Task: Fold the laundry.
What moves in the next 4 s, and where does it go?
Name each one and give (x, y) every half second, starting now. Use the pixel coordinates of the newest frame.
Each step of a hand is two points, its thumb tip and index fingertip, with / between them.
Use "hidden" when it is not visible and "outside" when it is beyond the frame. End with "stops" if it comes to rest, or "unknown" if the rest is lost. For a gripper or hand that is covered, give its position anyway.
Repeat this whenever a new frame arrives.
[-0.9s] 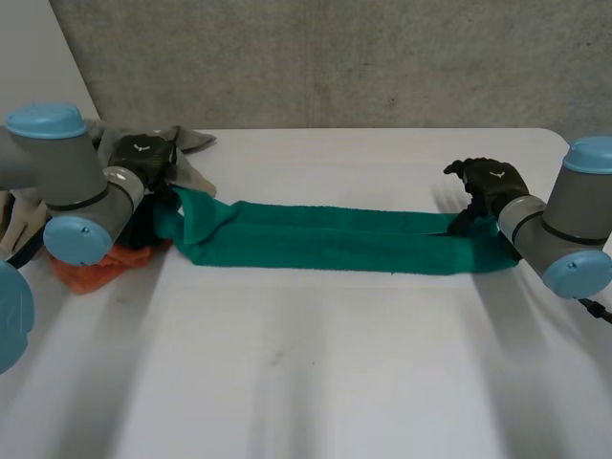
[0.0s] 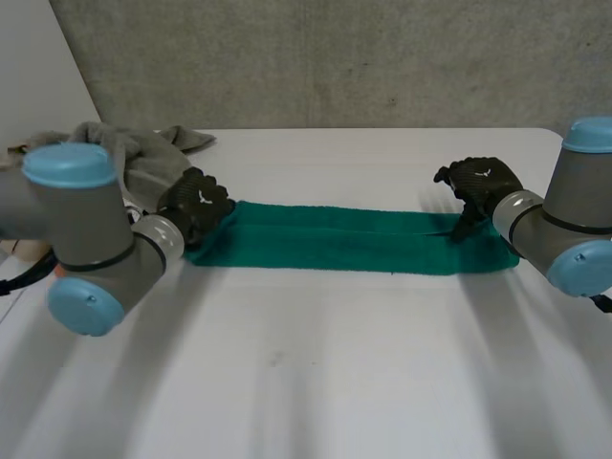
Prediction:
green towel: (338, 238) (332, 235) (326, 232) (322, 228) (318, 225) (326, 215) (353, 197) (363, 199) (363, 216)
left robot hand: (217, 224)/(232, 207) (210, 192)/(223, 175) (203, 166)/(214, 149) (197, 158)/(205, 143) (191, 151)/(195, 137) (189, 141)/(191, 129) (193, 128)/(197, 118) (190, 166)/(197, 154) (184, 237)/(194, 222)
right robot hand: (454, 239)/(436, 180) (462, 232)/(445, 171) (470, 225)/(454, 166) (480, 220)/(467, 180) (490, 214)/(480, 193) (513, 183)/(506, 172) (557, 111)/(551, 100) (577, 135)/(569, 124) (582, 224)/(570, 212)

